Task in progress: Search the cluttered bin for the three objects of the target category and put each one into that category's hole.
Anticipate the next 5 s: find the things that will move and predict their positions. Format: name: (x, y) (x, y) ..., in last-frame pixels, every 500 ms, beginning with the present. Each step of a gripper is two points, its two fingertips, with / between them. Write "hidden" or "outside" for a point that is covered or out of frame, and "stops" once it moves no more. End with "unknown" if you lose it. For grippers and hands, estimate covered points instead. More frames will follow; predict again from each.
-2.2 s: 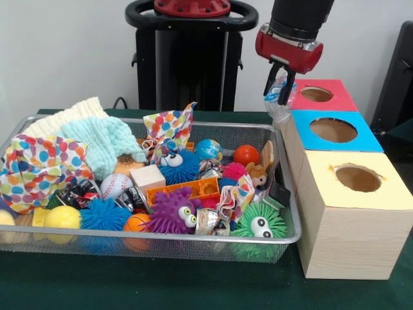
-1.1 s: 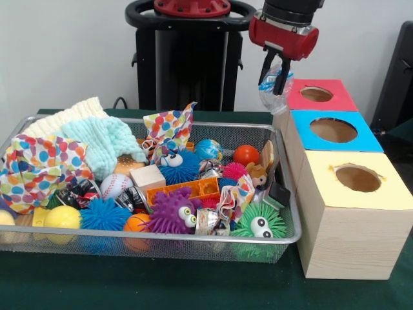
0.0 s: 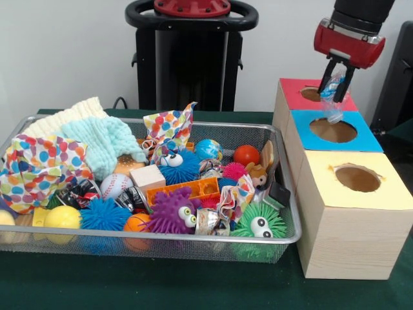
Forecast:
crushed clear plastic bottle: (334, 96) (324, 101) (322, 107) (325, 114) (325, 117) (326, 121) (330, 123) (329, 134) hidden hidden hidden
gripper: (327, 96)/(321, 93) (314, 103)/(309, 100) (314, 109)/(308, 106) (317, 117)/(311, 114) (323, 122)/(303, 112) (323, 122)/(303, 112) (340, 109)/(318, 100) (373, 82)/(348, 75) (362, 85)/(338, 78) (282, 109)/(261, 98) (234, 135)/(214, 121)

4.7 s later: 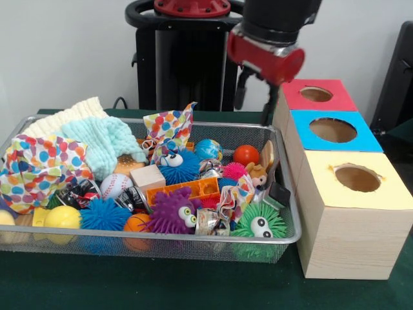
small brown plush monkey: (256, 177) (256, 177) (256, 177) (256, 177) (256, 179) (244, 173) (236, 171) (239, 166) (236, 165) (232, 163) (230, 155)
red-orange ball: (246, 157) (246, 157) (246, 157) (246, 157) (246, 157) (246, 157) (247, 156) (245, 156) (238, 155) (236, 154) (241, 155)
blue spiky toy with eyes: (179, 167) (179, 167) (179, 167) (179, 167) (179, 167) (176, 166) (171, 163) stops
pink spiky ball: (234, 173) (234, 173) (234, 173) (234, 173) (234, 173) (226, 177) (224, 181) (224, 179) (225, 178) stops
crushed silver can: (210, 170) (210, 170) (210, 170) (210, 170) (210, 170) (205, 170) stops
gripper: (257, 118)/(236, 106) (232, 140)/(211, 127) (239, 166)/(216, 156) (272, 166)/(249, 162) (277, 164)/(254, 162) (252, 179)/(231, 179) (240, 186)/(219, 186) (247, 176)/(227, 176) (244, 169)/(225, 169) (230, 170)/(230, 170) (227, 161)/(227, 161)

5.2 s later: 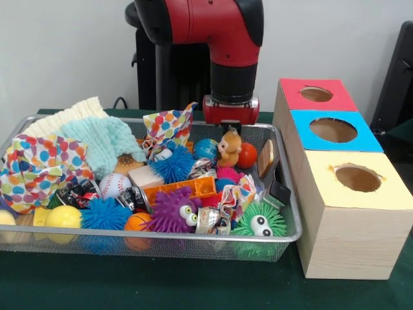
small brown plush monkey: (229, 149) (236, 119) (261, 95) (284, 86) (297, 87) (292, 88) (265, 94) (243, 98) (236, 121) (233, 154) (233, 154)
gripper: (228, 149)/(228, 149) (237, 119)/(237, 119) (261, 94)/(261, 94) (282, 89)/(282, 89) (293, 89)/(293, 89) (288, 92)/(288, 92) (255, 99)/(255, 99) (242, 103)/(242, 103) (248, 113)/(229, 110) (247, 117)/(224, 115) (243, 118)/(221, 115)

